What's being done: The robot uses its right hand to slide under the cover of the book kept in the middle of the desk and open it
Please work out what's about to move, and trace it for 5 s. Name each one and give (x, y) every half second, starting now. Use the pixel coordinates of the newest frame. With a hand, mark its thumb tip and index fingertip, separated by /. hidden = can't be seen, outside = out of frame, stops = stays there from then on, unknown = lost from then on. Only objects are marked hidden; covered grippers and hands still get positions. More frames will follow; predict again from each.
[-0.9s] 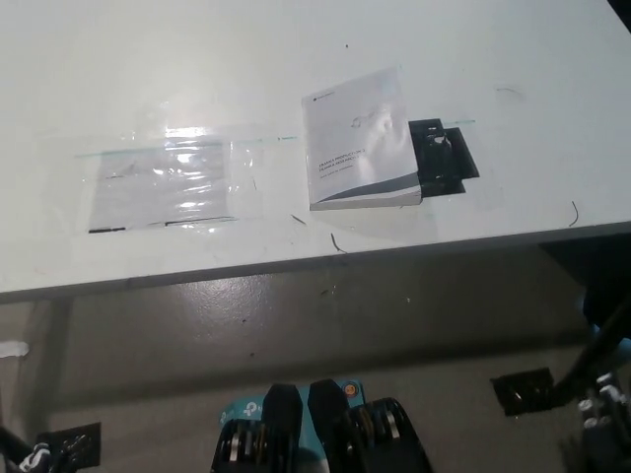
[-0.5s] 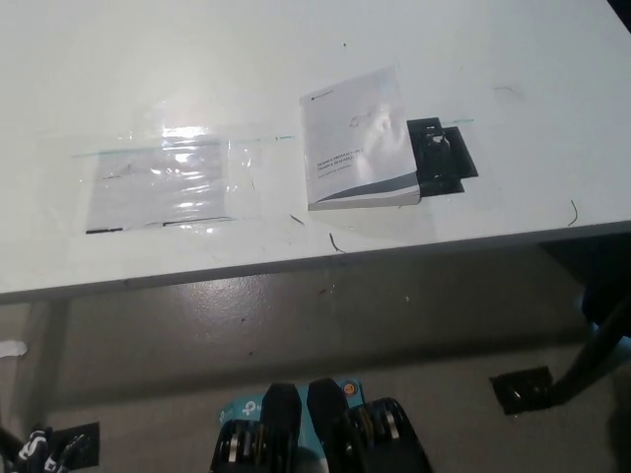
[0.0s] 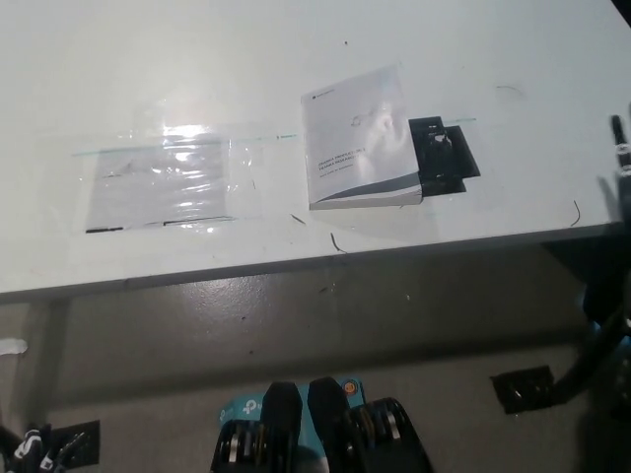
white paperback book: (361, 143) (361, 143) (361, 143) (361, 143) (359, 139) (357, 137) (357, 132) (355, 132) (347, 132) (323, 140) (314, 140)
right black robot hand: outside (502, 118)/(533, 122) (435, 141)/(471, 140) (430, 145)/(460, 133) (377, 153)/(416, 136) (343, 162)/(388, 137) (333, 160)/(378, 133) (317, 143)/(360, 108) (271, 127)/(308, 77) (258, 169)/(294, 117) (261, 187)/(297, 134)
left black robot hand: (33, 426)/(48, 428) (29, 428)/(45, 430) (26, 428)/(41, 431) (24, 427)/(41, 429) (19, 425)/(37, 427) (18, 425)/(36, 427) (29, 430)/(44, 433) (35, 430)/(49, 433) (41, 427)/(58, 430) (56, 410)/(73, 414) (68, 404)/(84, 409)

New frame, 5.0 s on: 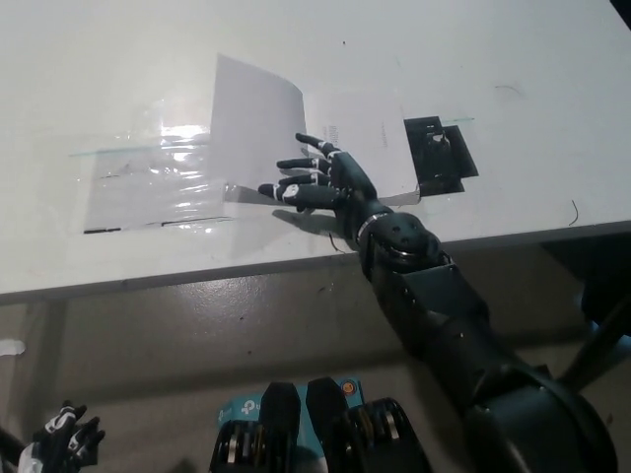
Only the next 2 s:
right black robot hand: (260, 189)/(297, 136) (265, 158)/(306, 108) (349, 62)/(403, 21) (528, 106)/(578, 87) outside
left black robot hand: (68, 403)/(84, 408) (65, 414)/(82, 419) (73, 431)/(85, 434) (67, 449)/(76, 458) outside

